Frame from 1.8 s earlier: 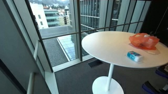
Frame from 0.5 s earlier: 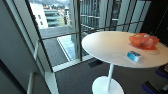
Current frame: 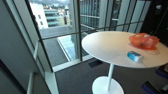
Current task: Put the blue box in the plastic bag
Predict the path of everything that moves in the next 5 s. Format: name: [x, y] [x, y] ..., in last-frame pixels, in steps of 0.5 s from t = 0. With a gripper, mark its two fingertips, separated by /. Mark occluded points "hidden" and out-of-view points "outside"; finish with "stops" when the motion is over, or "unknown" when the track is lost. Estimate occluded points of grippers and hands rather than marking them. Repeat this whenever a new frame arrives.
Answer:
blue and white box: [135, 56] [135, 56] [135, 56] [135, 56] [135, 56] [135, 56] [135, 56] [135, 56] [135, 56] [136, 50] [137, 39]
gripper: outside/[159, 15] [167, 19]/[155, 21] [159, 26]/[148, 27] [152, 35]/[142, 37] [151, 43]/[140, 45] [150, 44]/[140, 45] [145, 48]/[135, 50] [141, 53]/[132, 54] [138, 55]/[132, 56] [137, 50]/[131, 50] [139, 39]/[133, 39]

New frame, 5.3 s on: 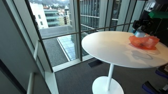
blue and white box: [139, 33] [138, 31] [138, 29] [137, 27] [140, 29] [141, 33] [140, 35] [141, 37] [141, 40] hidden hidden
gripper: [141, 33]/[134, 33] [143, 23]/[136, 23] [140, 24]/[134, 23] [140, 27]/[134, 27] [142, 30]/[136, 29] [143, 32]/[137, 33] [142, 33]/[136, 34] [142, 35]/[137, 36] [144, 36]/[137, 37] [147, 33]/[137, 34] [149, 26]/[139, 27]

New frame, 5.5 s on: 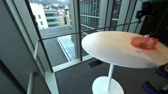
gripper: [150, 22]/[140, 23] [152, 24]/[142, 24] [152, 27]/[142, 27] [153, 28]/[143, 28] [153, 30]/[143, 31] [150, 34]/[140, 34] [147, 36]/[138, 36] [145, 37]/[139, 38] [142, 38]/[141, 38] [144, 37]/[139, 38] [146, 37]/[137, 38]

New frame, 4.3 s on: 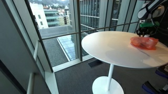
gripper: [143, 37]/[140, 38] [146, 37]/[138, 37] [146, 38]/[137, 38] [142, 39]/[139, 39] [140, 38]/[139, 38] [138, 35]/[138, 35] [136, 32]/[136, 32] [136, 31]/[136, 31] [138, 30]/[137, 30] [139, 31]/[139, 31] [140, 32]/[139, 32]

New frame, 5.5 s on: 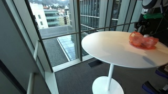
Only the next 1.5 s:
gripper: [143, 32]/[137, 32] [147, 29]/[137, 29] [153, 23]/[143, 25] [159, 15]/[149, 17]

